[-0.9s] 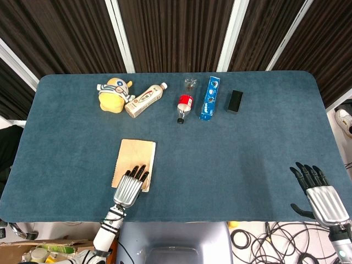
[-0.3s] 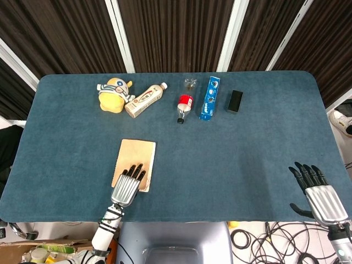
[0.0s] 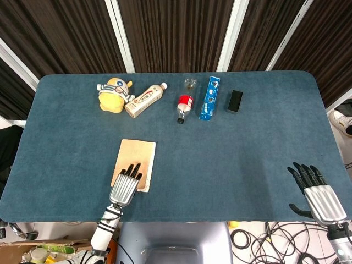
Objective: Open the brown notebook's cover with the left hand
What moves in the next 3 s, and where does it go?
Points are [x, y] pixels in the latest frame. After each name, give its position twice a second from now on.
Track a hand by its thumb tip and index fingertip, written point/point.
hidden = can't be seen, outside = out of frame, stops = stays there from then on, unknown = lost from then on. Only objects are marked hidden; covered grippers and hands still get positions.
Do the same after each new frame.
brown spiral notebook: [134, 164] [134, 164] [134, 161] [127, 156] [124, 153] [119, 153] [117, 153]
left robot hand: [136, 183]/[141, 174] [134, 179]/[137, 171] [125, 172]/[127, 162] [107, 164]/[107, 154] [98, 160]/[97, 151] [88, 156]/[85, 137] [82, 152]/[78, 127]

